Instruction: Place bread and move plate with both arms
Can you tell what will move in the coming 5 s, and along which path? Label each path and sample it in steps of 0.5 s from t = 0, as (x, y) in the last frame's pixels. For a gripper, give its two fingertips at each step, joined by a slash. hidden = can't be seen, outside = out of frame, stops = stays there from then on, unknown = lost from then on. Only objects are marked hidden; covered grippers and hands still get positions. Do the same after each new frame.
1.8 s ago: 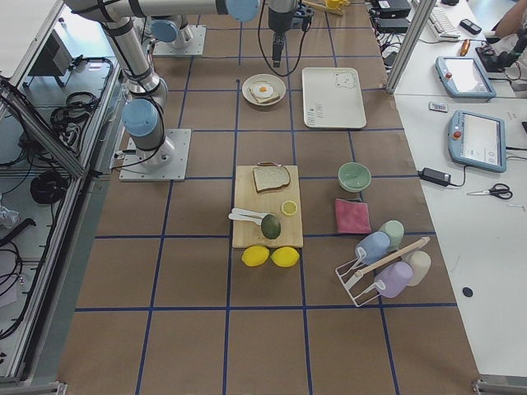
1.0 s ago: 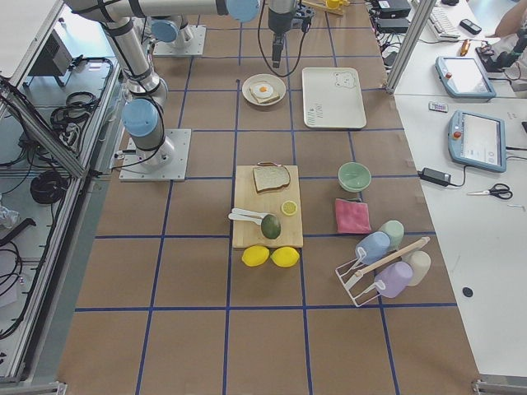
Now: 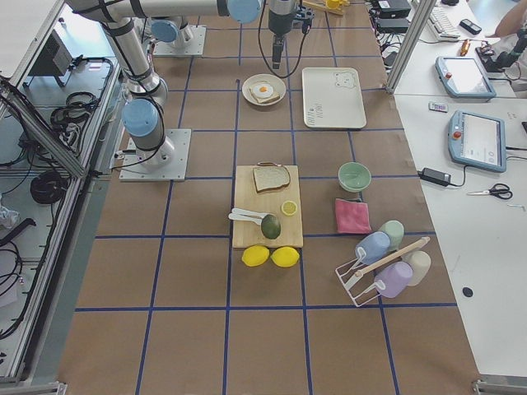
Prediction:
robot's right gripper: (279, 52)/(276, 68) (279, 51)/(277, 68) (280, 52)/(277, 68) (279, 52)/(277, 69) (278, 54)/(276, 71) (279, 62)/(278, 78) (285, 83)/(283, 99) (293, 119)/(290, 133) (292, 144)/(290, 155) (290, 157)/(288, 167) (288, 163)/(286, 172)

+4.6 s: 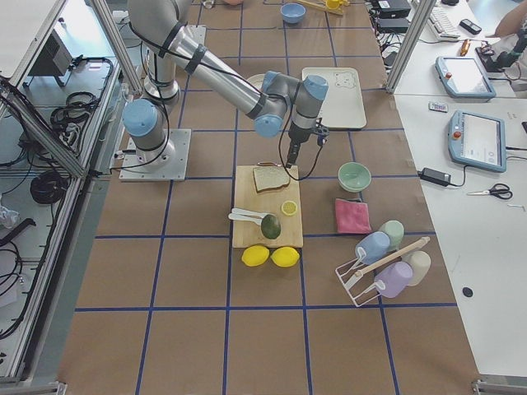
plain bread slice: (271, 179) (271, 179) (271, 179) (271, 179) (270, 179) (269, 180) (268, 180) (269, 165) (271, 149) (272, 133) (267, 105)
robot's right gripper: (289, 158)/(288, 167) (288, 163)/(286, 172) (286, 166)/(284, 175) (283, 168)/(281, 176) (280, 169)/(279, 176) (278, 171)/(278, 174) (276, 166)/(275, 169) (274, 160)/(274, 161) (278, 147)/(278, 149) (282, 124)/(281, 126) (278, 90)/(277, 91)

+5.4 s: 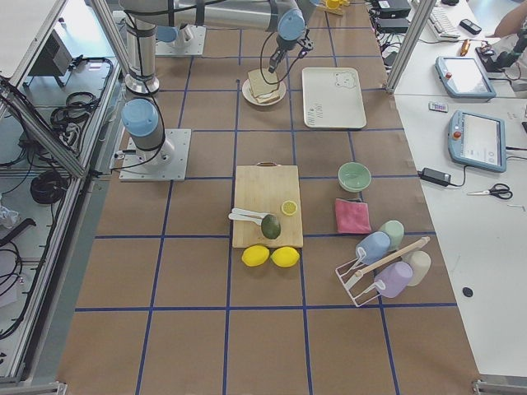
robot's left gripper: outside outside outside outside outside outside outside outside outside/(273, 3) (266, 21)/(267, 31) (262, 42)/(263, 52)
robot's right gripper: (272, 71)/(270, 72) (269, 67)/(268, 68) (267, 71)/(266, 71) (271, 73)/(270, 74) (275, 76)/(273, 77) (275, 78)/(273, 81) (282, 71)/(276, 78) (291, 63)/(287, 76) (287, 67)/(289, 81) stops

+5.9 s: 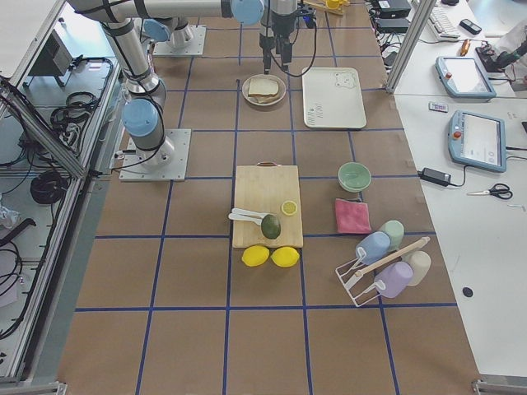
plain bread slice: (263, 87) (263, 86) (264, 85) (265, 86) (266, 88) (270, 85) (283, 82) (307, 80) (322, 85) (326, 90) (329, 93)
round cream plate with egg toast: (263, 90) (264, 89) (264, 89) (265, 88) (266, 89) (270, 86) (283, 84) (307, 82) (322, 85) (326, 90) (329, 94)
robot's left gripper: (265, 64)/(266, 75) (264, 70)/(265, 79) (264, 74)/(265, 77) (265, 75)/(265, 76) (265, 75)/(265, 75) (267, 73)/(267, 74) (278, 69)/(278, 69) (303, 67)/(303, 68) (323, 74)/(323, 74) (326, 79)/(326, 79) (325, 78)/(326, 80)

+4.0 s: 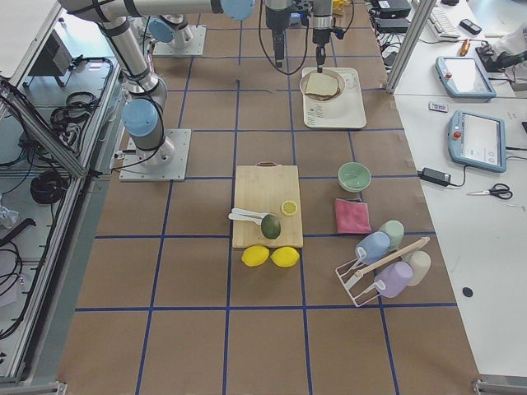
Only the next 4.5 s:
robot's left gripper: (323, 74)/(324, 74) (326, 79)/(326, 79) (325, 78)/(326, 80) (317, 65)/(321, 71) (299, 48)/(302, 55) (276, 30)/(278, 38) (259, 18)/(260, 26) outside/(258, 6) outside outside

